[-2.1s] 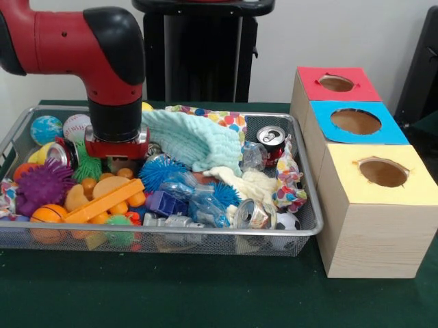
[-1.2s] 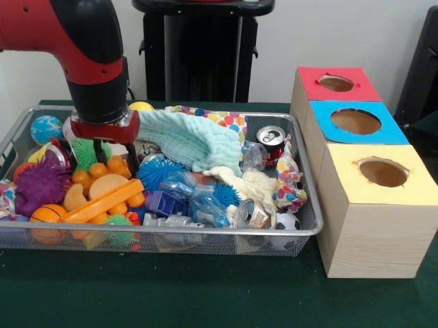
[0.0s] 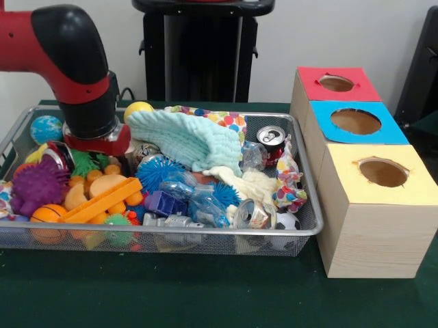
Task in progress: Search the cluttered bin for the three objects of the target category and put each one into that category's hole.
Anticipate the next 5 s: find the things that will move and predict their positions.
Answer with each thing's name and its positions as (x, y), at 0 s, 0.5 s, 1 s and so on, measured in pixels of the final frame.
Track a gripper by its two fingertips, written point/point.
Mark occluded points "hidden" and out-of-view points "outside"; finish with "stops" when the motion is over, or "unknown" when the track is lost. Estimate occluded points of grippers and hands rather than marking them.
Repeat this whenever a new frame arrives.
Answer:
mint green cloth: (188, 139) (188, 139) (188, 139) (189, 139) (192, 139) (200, 138) (205, 139) (207, 142) (208, 142) (207, 141) (203, 139)
purple spiky rubber toy: (38, 187) (37, 187) (39, 187) (40, 187) (42, 187) (45, 187) (47, 188) stops
gripper: (121, 181)/(100, 178) (120, 184)/(99, 182) (125, 186)/(104, 184) (131, 186)/(109, 184) (136, 186)/(114, 183) (150, 185)/(129, 182) (181, 188)/(159, 184) (204, 190)/(183, 186) (209, 190)/(188, 185) (202, 185)/(181, 180) (172, 163)/(152, 158)

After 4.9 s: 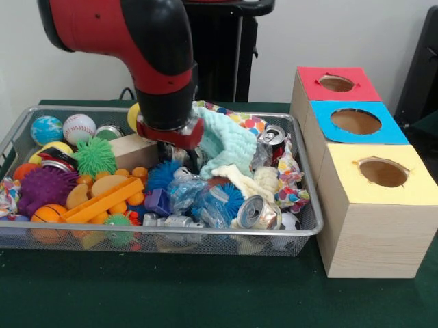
crushed black and red can: (58, 161) (58, 161) (58, 161) (58, 163) (61, 172) (61, 172) (62, 175) (69, 179) (73, 180) (84, 183) (84, 183)
gripper: (186, 172)/(165, 166) (140, 150)/(121, 144) (88, 140)/(71, 132) (61, 152)/(44, 144) (51, 170)/(35, 163) (50, 173)/(33, 166) (55, 180)/(37, 174) (64, 189)/(46, 182) (68, 192)/(48, 185) (78, 194)/(57, 186) (77, 193)/(57, 183)

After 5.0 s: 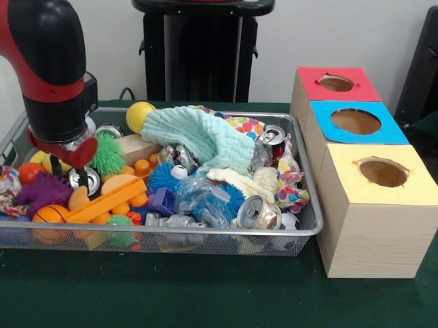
tan plush animal: (83, 206) (82, 207) (82, 208) (81, 208) (81, 209) (82, 208) (82, 207) (82, 207) (79, 203) (67, 191) (80, 199)
crushed black and red can: (84, 183) (89, 186) (94, 187) (96, 189) (102, 191) (107, 191) (109, 191) (109, 190) (106, 190) (92, 172) (110, 192)
long orange building block: (107, 204) (108, 204) (108, 204) (108, 204) (113, 208) (125, 212) (131, 213) (131, 212) (121, 213) (105, 219) (105, 219)
purple spiky rubber toy: (45, 195) (46, 193) (48, 192) (50, 192) (63, 186) (65, 184) (60, 184) (60, 184) (59, 183) (51, 181) (58, 187)
gripper: (77, 193)/(58, 183) (83, 198)/(64, 188) (87, 201)/(69, 190) (88, 201)/(71, 190) (104, 211)/(87, 200) (136, 224)/(119, 213) (138, 226)/(122, 215) (141, 225)/(124, 213) (133, 219)/(117, 207) (103, 186)/(89, 175) (57, 164)/(45, 153)

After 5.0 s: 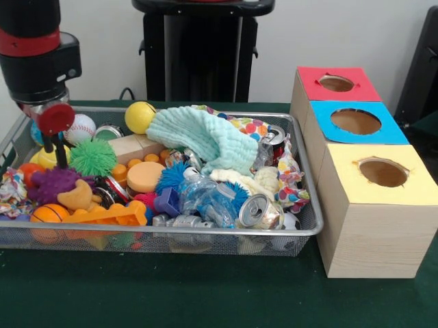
tan plush animal: (80, 199) (80, 199) (80, 199) (80, 199) (82, 199) (87, 201) (87, 200) (86, 196) (87, 190) (90, 189) (92, 195)
long orange building block: (105, 219) (105, 219) (105, 219) (105, 219) (109, 220) (118, 219) (118, 219) (112, 219) stops
purple spiky rubber toy: (58, 187) (58, 187) (58, 187) (57, 186) (55, 190) (55, 190) (55, 190) (56, 187) (59, 179) (60, 178) (60, 184)
gripper: (53, 163)/(42, 152) (54, 164)/(42, 152) (56, 170)/(43, 158) (39, 181)/(26, 169) (54, 209)/(39, 197) (76, 216)/(59, 204) (73, 216)/(58, 204) (74, 200)/(60, 189) (79, 183)/(65, 172) (84, 184)/(70, 173) (92, 213)/(77, 201)

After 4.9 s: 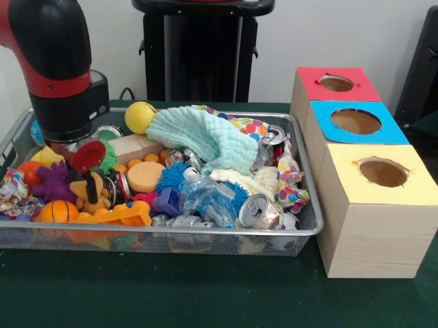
tan plush animal: (91, 193) (94, 204) (98, 203) (105, 191) (118, 134) (109, 87) (146, 68) (215, 86) (255, 93) (293, 91) (323, 85)
purple spiky rubber toy: (60, 182) (60, 189) (59, 189) (60, 190) stops
gripper: (90, 208)/(76, 197) (92, 215)/(88, 212) (93, 213)/(92, 213) (107, 190)/(106, 190) (106, 127)/(105, 126) (92, 79)/(91, 78) (163, 79)/(162, 79) (221, 99)/(220, 99) (260, 104)/(259, 104) (295, 100)/(294, 100) (325, 90)/(323, 90)

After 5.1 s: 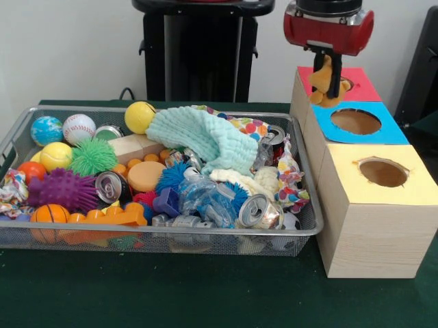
tan plush animal: (328, 83) (348, 72) (345, 65) (339, 51) (330, 50) (321, 60) (325, 67) (333, 71) (336, 74) (336, 74) (334, 69)
gripper: (322, 92)/(321, 91) (340, 81)/(339, 81) (340, 73)/(339, 73) (334, 56)/(333, 56) (323, 53)/(323, 53) (314, 64)/(314, 64) (317, 72)/(316, 72) (330, 78)/(329, 77) (339, 83)/(320, 76) (339, 85)/(320, 77) (337, 69)/(319, 60)

